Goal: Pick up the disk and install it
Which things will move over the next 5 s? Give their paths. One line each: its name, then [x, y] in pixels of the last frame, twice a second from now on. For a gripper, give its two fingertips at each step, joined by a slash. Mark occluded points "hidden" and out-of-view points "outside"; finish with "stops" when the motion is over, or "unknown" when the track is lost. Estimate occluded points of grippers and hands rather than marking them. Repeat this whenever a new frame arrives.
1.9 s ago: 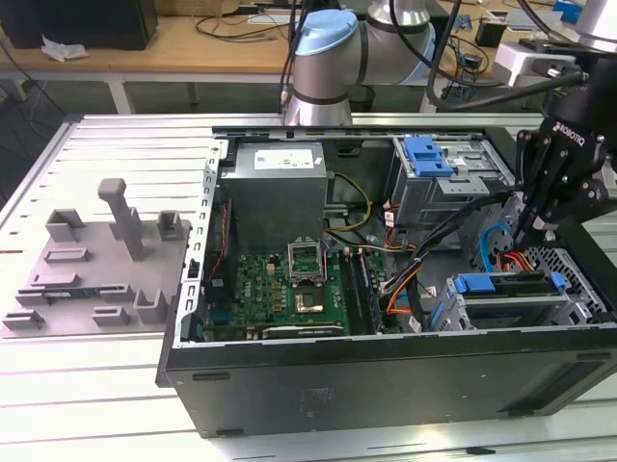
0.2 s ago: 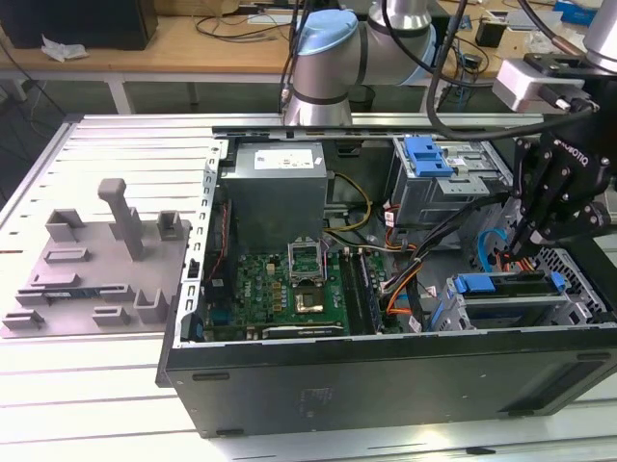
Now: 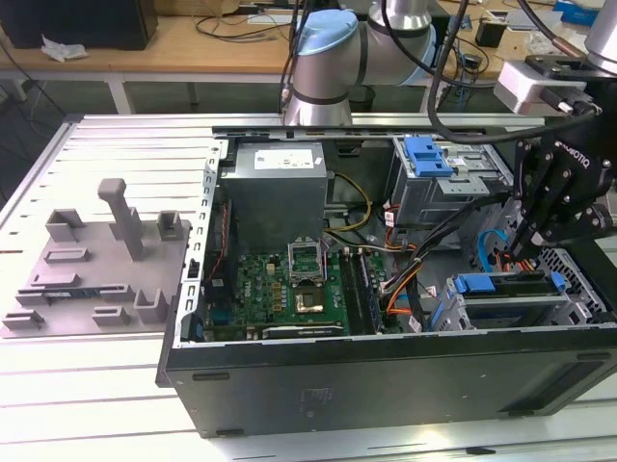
gripper: [519, 251]/[522, 255] [522, 257]/[525, 262] [522, 258]/[525, 263] [522, 258]/[525, 263] [523, 259]/[526, 264] [524, 260]/[526, 265] [522, 262]/[525, 267] stops

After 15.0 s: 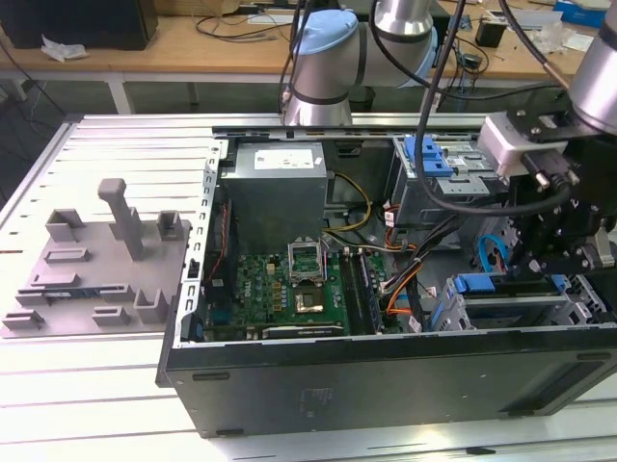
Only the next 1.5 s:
gripper: [516, 265]/[522, 276] [522, 255]/[529, 266] [524, 248]/[530, 258] [526, 245]/[527, 245]

